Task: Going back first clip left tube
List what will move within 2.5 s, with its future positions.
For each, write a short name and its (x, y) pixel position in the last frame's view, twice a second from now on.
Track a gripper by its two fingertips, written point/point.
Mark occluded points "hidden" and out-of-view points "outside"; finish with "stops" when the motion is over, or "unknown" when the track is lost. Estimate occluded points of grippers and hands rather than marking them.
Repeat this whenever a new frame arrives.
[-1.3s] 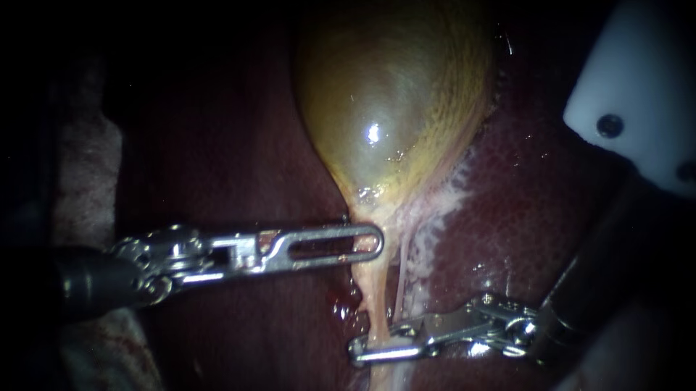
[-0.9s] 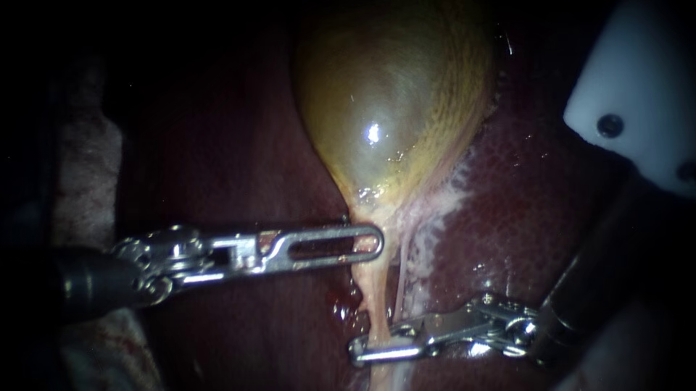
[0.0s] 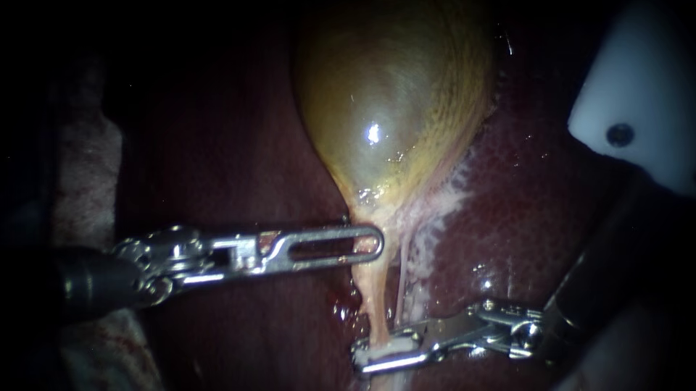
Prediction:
right gripper: (355, 349)/(363, 369) (356, 343)/(368, 375) (356, 327)/(369, 366) (373, 307)/(383, 351) (414, 288)/(414, 339) (440, 276)/(441, 329)

